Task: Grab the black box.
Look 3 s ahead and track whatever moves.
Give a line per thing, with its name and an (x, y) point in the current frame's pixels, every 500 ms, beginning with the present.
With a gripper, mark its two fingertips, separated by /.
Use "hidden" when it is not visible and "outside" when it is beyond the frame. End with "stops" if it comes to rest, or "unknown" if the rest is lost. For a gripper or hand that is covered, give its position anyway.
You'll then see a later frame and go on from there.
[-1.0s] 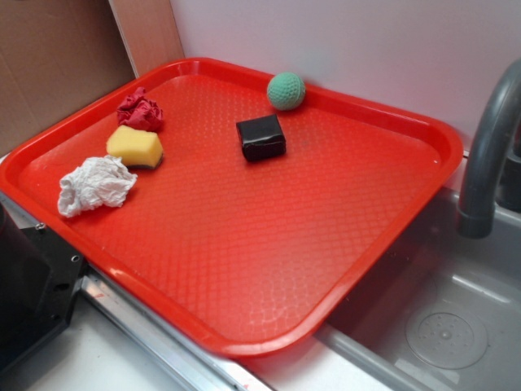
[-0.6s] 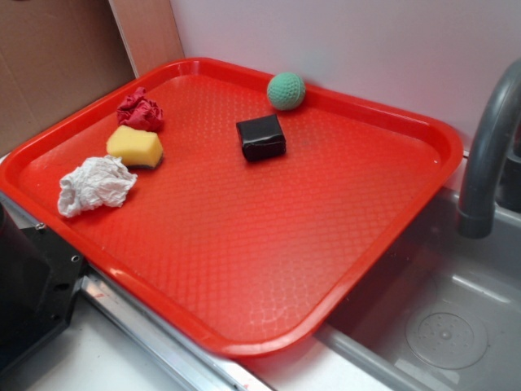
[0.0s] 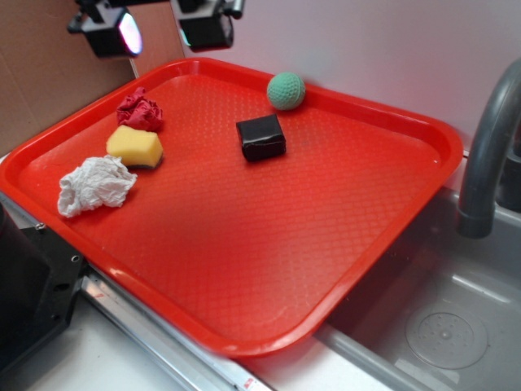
black box: (261, 138) (261, 138) (261, 138) (265, 138) (271, 125) (261, 131) (256, 134)
robot's right gripper: (141, 60)/(213, 51) (194, 105)/(255, 89) (195, 104)/(256, 88) (214, 146)/(274, 135) (248, 139)/(306, 133) (258, 139)/(313, 137) (242, 127)/(279, 125)

